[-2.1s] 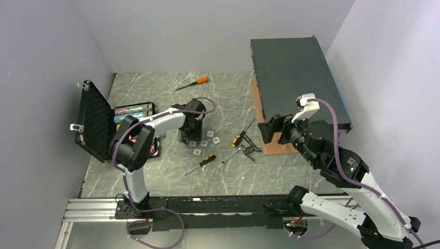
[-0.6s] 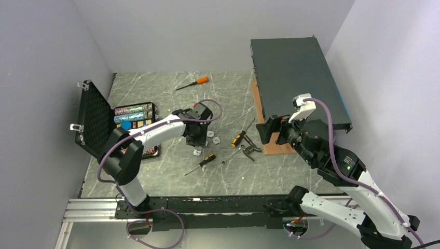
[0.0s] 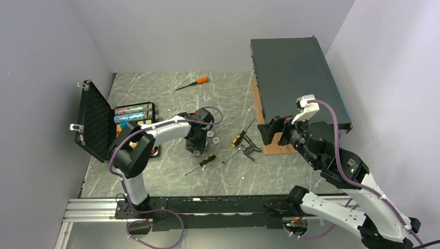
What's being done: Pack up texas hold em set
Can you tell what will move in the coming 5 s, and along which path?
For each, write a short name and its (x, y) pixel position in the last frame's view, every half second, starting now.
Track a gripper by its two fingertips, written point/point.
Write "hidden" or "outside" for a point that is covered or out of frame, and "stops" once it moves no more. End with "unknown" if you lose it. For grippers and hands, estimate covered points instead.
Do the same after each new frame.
white poker chip: (204, 143) hidden (204, 143) (203, 144) (202, 144) (198, 144) (189, 141) (181, 135) (181, 132) stops
robot's left gripper: (194, 152)/(201, 152) (191, 149)/(203, 151) (200, 141)/(213, 142) (199, 143)/(209, 145) (201, 143)/(207, 144) (198, 140)/(204, 141) (192, 149)/(199, 150) (174, 133)/(189, 132) (176, 133)/(187, 132) stops

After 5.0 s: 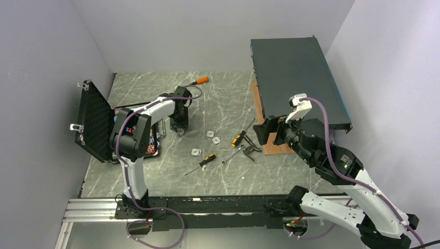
white poker chip: (180, 131) (181, 129) (192, 144) (195, 152) stops
white poker chip: (210, 133) (210, 133) (210, 133) (210, 133) hidden (210, 134) (210, 134) (209, 134) (206, 136) (195, 142) (195, 147)
robot's left gripper: (178, 131)/(184, 131) (179, 129)/(186, 129) (194, 147)/(201, 148) (193, 150)/(199, 151) (191, 149)/(202, 151) (198, 130)/(214, 132) (203, 133)/(214, 134) (205, 133)/(213, 134) (204, 134)/(210, 134) (193, 140)/(200, 141) (191, 147)/(198, 147)

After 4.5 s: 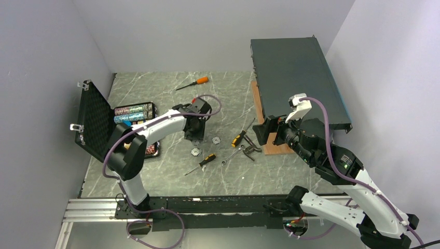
white poker chip: (195, 142) (195, 147) (195, 150) stops
white poker chip: (216, 140) (216, 140) (216, 140) (216, 140) (216, 140) (216, 141) (216, 141) (216, 142) (215, 142) (209, 142) (194, 153)
robot's left gripper: (193, 140)/(200, 140) (191, 147)/(198, 147) (193, 147)/(199, 148) (189, 148)/(201, 149) (204, 136)/(217, 137) (211, 139)/(223, 140) (212, 138)/(220, 140) (212, 139)/(221, 140) (214, 140)/(220, 141) (207, 138)/(213, 139) (191, 150)/(198, 151)

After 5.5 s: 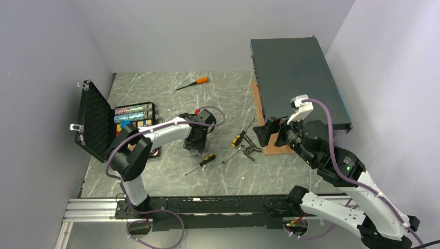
robot's left gripper: (190, 149)/(199, 151) (186, 149)/(205, 150) (185, 155)/(202, 151) (189, 154)/(203, 150) (192, 154)/(201, 151) (193, 153)/(201, 151) (189, 154)/(203, 150) (189, 155)/(201, 151) (190, 154)/(201, 151) (182, 144)/(201, 139) (134, 107)/(156, 100)
robot's right gripper: (254, 127)/(276, 121) (253, 127)/(275, 121) (254, 127)/(275, 121) (254, 127)/(276, 121) (254, 127)/(276, 121) (254, 127)/(276, 121) (254, 127)/(275, 121) (254, 127)/(275, 121) (254, 127)/(275, 121) (249, 126)/(270, 119) (198, 141)/(217, 126)

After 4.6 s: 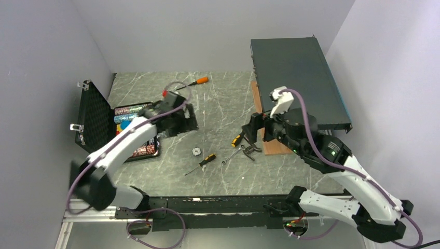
robot's left gripper: (177, 134)/(197, 129) (123, 104)/(146, 96) (103, 123)/(126, 111) (104, 122)/(127, 110) (105, 121)/(128, 109) stops
robot's right gripper: (243, 127)/(264, 118) (192, 144)/(210, 130) (192, 151)/(208, 144) (188, 152)/(203, 147) (191, 153)/(202, 149) (192, 154)/(202, 150) (191, 155)/(202, 151) (193, 156)/(202, 152) stops

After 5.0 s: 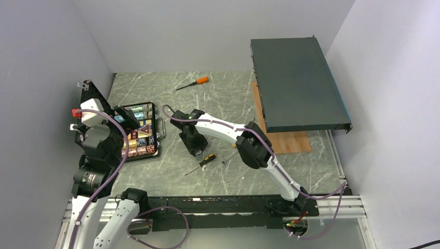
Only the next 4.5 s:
robot's left gripper: (108, 120)/(130, 109) (110, 120)/(133, 109) (122, 125)/(143, 115) (140, 135)/(155, 124) (182, 141)/(187, 134) (191, 144)/(194, 138) (195, 144)/(197, 141) (198, 143)/(198, 143) (198, 145)/(198, 145) (182, 138)/(182, 138)
robot's right gripper: (196, 155)/(202, 151) (195, 152)/(201, 148) (201, 151)/(208, 147) (205, 144)/(211, 140) (202, 148)/(207, 142) (197, 148)/(202, 143) (195, 147)/(200, 141) (196, 148)/(201, 142) (194, 150)/(204, 140) (206, 154)/(220, 139)

